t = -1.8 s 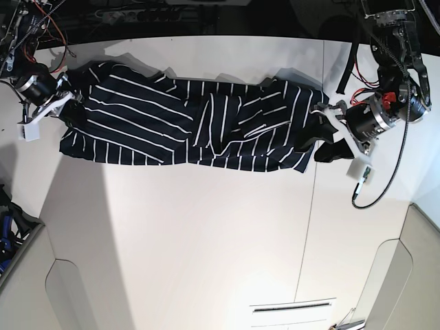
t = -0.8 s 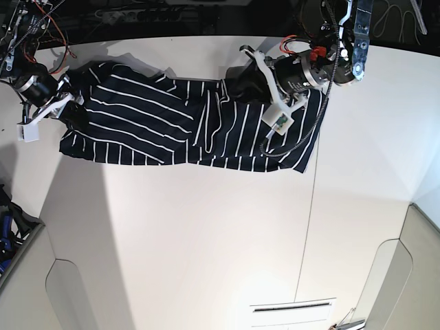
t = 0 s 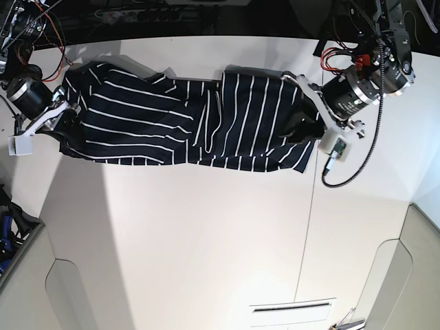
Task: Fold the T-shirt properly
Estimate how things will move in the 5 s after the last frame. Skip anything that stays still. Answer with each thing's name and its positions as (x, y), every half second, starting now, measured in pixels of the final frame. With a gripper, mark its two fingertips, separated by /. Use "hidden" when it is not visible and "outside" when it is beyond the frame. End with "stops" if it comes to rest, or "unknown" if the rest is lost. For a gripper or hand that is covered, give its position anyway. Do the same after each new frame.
navy T-shirt with white stripes: (192, 119) (191, 119) (191, 119) (188, 120) (174, 123) (159, 135) (177, 140) (205, 133) (208, 131) stops
robot's left gripper: (285, 138)/(275, 131) (303, 144)/(292, 137) (303, 142)/(292, 136) (301, 143)/(290, 136) (304, 145)/(294, 138) (356, 143)/(345, 139) (353, 132)/(343, 128) (353, 131)/(343, 127) stops
robot's right gripper: (78, 147)/(77, 147) (81, 139)/(59, 138) (80, 130)/(58, 127) (85, 126)/(67, 121) (83, 125)/(82, 125) (44, 164)/(43, 164) (111, 194)/(109, 195) (238, 143)/(222, 155) (309, 83)/(291, 111) (265, 124)/(240, 150) (220, 121)/(201, 141)

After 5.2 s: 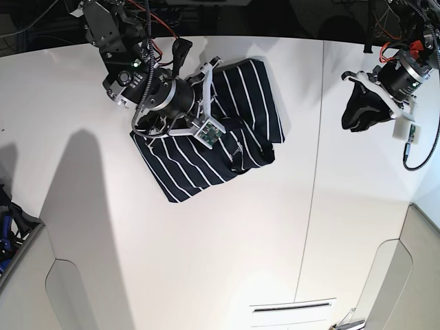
navy T-shirt with white stripes: (208, 131) (242, 105) (256, 94) (256, 93) (256, 93) (256, 98) (256, 120) (256, 133) (251, 135) (241, 139) (232, 139)
robot's left gripper: (350, 130)/(340, 126) (350, 130)/(340, 126) (350, 130)/(340, 126) (353, 131)/(343, 127) (303, 89)/(301, 88) (275, 56)/(273, 55) (291, 100)/(289, 99) (315, 148)/(314, 147) (316, 137)/(315, 136) (287, 161)/(286, 161) (263, 169)/(262, 168)
robot's right gripper: (210, 124)/(209, 125) (251, 102)/(250, 103) (292, 82)/(278, 104) (292, 139)/(272, 158) (217, 210)/(216, 211) (226, 166)/(225, 166) (221, 158)/(221, 158) (201, 161)/(201, 161) (186, 159)/(185, 159) (195, 131)/(195, 131) (198, 128)/(198, 128)

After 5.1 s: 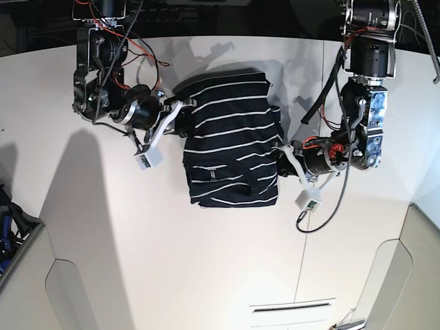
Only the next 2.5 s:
robot's left gripper: (272, 169)/(271, 169) (314, 150)/(313, 149) (336, 62)/(335, 61) outside outside outside
robot's right gripper: (194, 132)/(193, 132) (160, 125)/(159, 126) (140, 56)/(140, 56) outside outside outside

